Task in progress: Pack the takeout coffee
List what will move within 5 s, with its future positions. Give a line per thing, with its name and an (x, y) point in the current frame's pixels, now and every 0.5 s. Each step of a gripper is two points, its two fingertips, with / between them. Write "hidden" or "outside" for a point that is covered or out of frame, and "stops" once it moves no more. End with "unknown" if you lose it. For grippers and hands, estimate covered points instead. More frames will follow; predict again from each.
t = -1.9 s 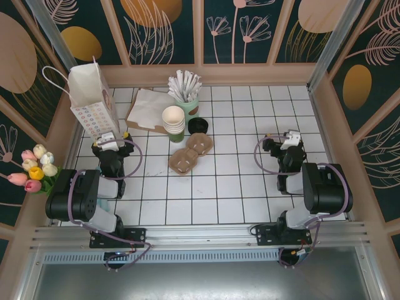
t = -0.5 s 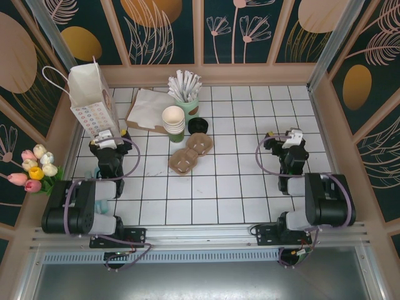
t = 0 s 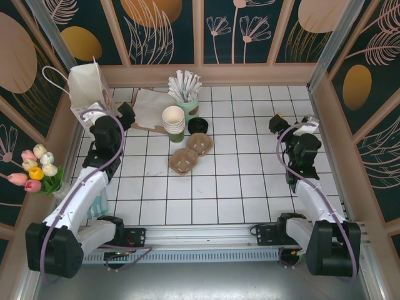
green paper cup: (174, 120) (174, 120) (174, 120) (175, 118) (176, 117) (177, 116) (174, 104) (177, 101) (200, 126) (213, 152) (210, 161)
robot's left gripper: (103, 119)/(122, 105) (147, 114)/(165, 106) (156, 112)/(167, 110) (161, 112)/(164, 112) (163, 112)/(163, 112) (166, 110)/(166, 110) (160, 104)/(160, 104) (154, 85)/(154, 85) (188, 118)/(188, 118) (207, 147)/(207, 147) (201, 152)/(202, 152)
robot's right gripper: (278, 114)/(295, 123) (238, 113)/(253, 123) (228, 119)/(244, 127) (229, 120)/(246, 128) (229, 120)/(246, 128) (229, 122)/(247, 129) (229, 121)/(246, 128) (219, 118)/(236, 122) (230, 116)/(248, 123) (253, 116)/(269, 127) (253, 116)/(269, 128)

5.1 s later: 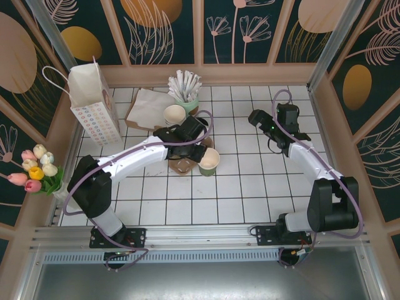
black cup lid: (198, 125) (198, 125) (198, 125) (198, 125) (198, 125) (199, 124) (200, 123) (201, 120) (202, 116) (205, 111) (208, 106)
robot's left gripper: (200, 153)/(200, 153) (195, 157)/(199, 159) (188, 142)/(208, 148) (151, 131)/(172, 120) (141, 137)/(158, 121) (144, 137)/(162, 122) (147, 137)/(164, 123) (150, 137)/(167, 123) (154, 134)/(174, 123) (169, 123)/(190, 118) (188, 113)/(204, 110)
robot's right gripper: (253, 117)/(269, 128) (251, 120)/(267, 130) (221, 119)/(233, 123) (206, 119)/(215, 124) (203, 124)/(211, 127) (204, 125)/(209, 126) (209, 124)/(211, 124) (209, 121)/(211, 122) (211, 113)/(213, 113) (214, 116)/(216, 116) (219, 107)/(220, 107)

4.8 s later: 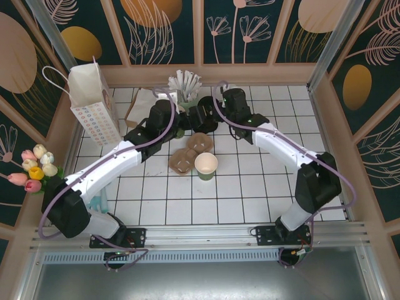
black cup lid: (208, 106) (208, 106) (208, 105) (208, 105) (206, 102) (200, 87) (200, 83) (202, 82) (204, 82) (222, 90) (240, 93)
robot's left gripper: (182, 113)/(201, 110) (195, 109)/(207, 106) (199, 110)/(205, 108) (198, 108)/(200, 108) (195, 101)/(196, 102) (186, 85)/(188, 86) (190, 76)/(191, 78) (194, 78)/(195, 80) (196, 80)/(198, 82) (188, 76)/(210, 91) (180, 91)/(201, 94)
robot's right gripper: (218, 107)/(219, 107) (219, 107)/(220, 107) (220, 106)/(221, 106) (212, 102)/(233, 104) (218, 105)/(234, 95) (220, 78)/(227, 91) (211, 74)/(208, 94) (209, 74)/(206, 84) (210, 81)/(210, 82) (224, 83)/(224, 83) (242, 92)/(242, 92)

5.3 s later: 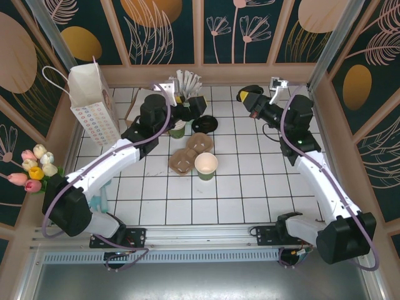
black cup lid: (250, 93) (237, 91) (215, 101) (206, 112) (204, 117) (204, 120) (204, 122) (204, 124) (202, 126) (202, 127) (200, 124)
robot's left gripper: (184, 98)/(203, 97) (194, 93)/(207, 97) (194, 92)/(202, 103) (196, 100)/(199, 111) (199, 104)/(200, 115) (200, 109)/(199, 119) (198, 113)/(197, 119) (199, 113)/(197, 121) (199, 114)/(197, 123) (197, 119)/(197, 120) (195, 117)/(195, 117)
robot's right gripper: (243, 94)/(243, 94) (231, 97)/(231, 97) (216, 113)/(216, 113) (208, 125)/(208, 125) (206, 131)/(206, 130) (206, 135)/(206, 134) (207, 137)/(207, 137) (207, 139)/(206, 139) (206, 140)/(206, 140) (206, 141)/(205, 141) (218, 148)/(215, 129)

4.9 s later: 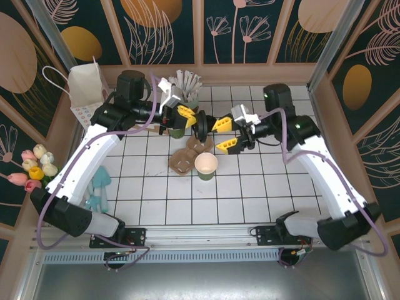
black cup lid: (201, 126) (198, 117) (198, 130) (204, 149) (205, 154) (205, 159) (207, 162) stops
robot's left gripper: (195, 119)/(195, 119) (186, 111)/(186, 111) (186, 133)/(186, 133) (196, 149)/(196, 149) (199, 156)/(199, 156) (198, 157)/(198, 157) (199, 160)/(199, 160) (200, 156)/(200, 156) (197, 161)/(197, 161) stops
robot's right gripper: (216, 147)/(212, 133) (225, 117)/(245, 106) (241, 122)/(260, 129) (228, 140)/(245, 146) (225, 150)/(241, 156) (224, 152)/(241, 157) (223, 154)/(239, 159) (222, 156)/(237, 161) (221, 156)/(237, 161) (219, 160)/(234, 165) (218, 161)/(232, 166)

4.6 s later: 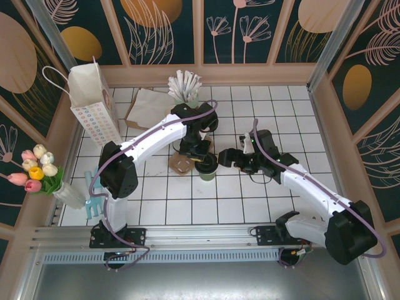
robot's right gripper: (218, 160)/(234, 165) (218, 161)/(232, 165) (220, 162)/(230, 166) (220, 162)/(229, 166) (220, 163)/(229, 167) (220, 164)/(229, 167) (220, 165)/(229, 168) (223, 150)/(234, 156) (213, 152)/(224, 158) (213, 148)/(227, 152) (214, 162)/(228, 164)

